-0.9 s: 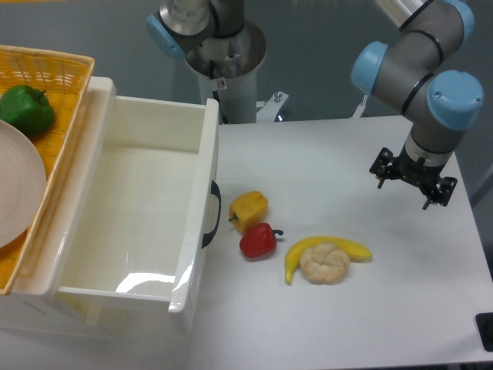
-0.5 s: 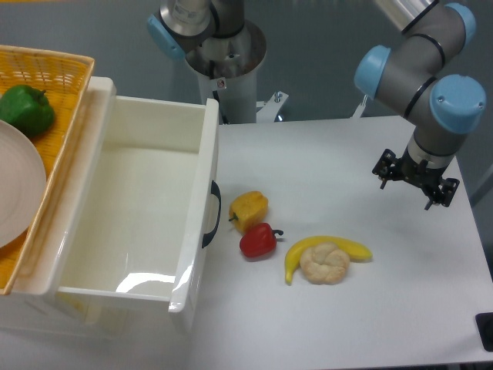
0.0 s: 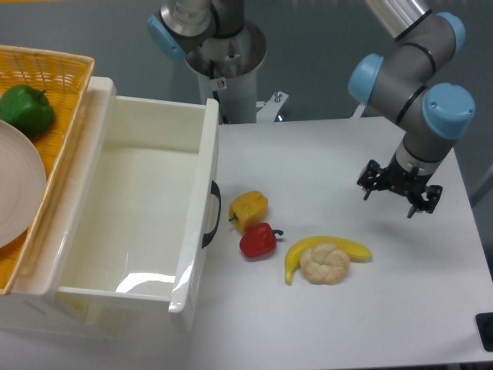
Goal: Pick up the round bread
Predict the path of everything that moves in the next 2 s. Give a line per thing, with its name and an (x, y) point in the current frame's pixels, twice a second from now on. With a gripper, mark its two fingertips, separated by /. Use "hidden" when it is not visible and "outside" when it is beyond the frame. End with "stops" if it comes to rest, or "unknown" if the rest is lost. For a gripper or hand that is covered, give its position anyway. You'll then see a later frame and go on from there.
gripper: (410, 212)/(370, 195) (367, 236)/(327, 221) (347, 244)/(314, 230) (334, 247)/(319, 240) (335, 241)/(335, 241)

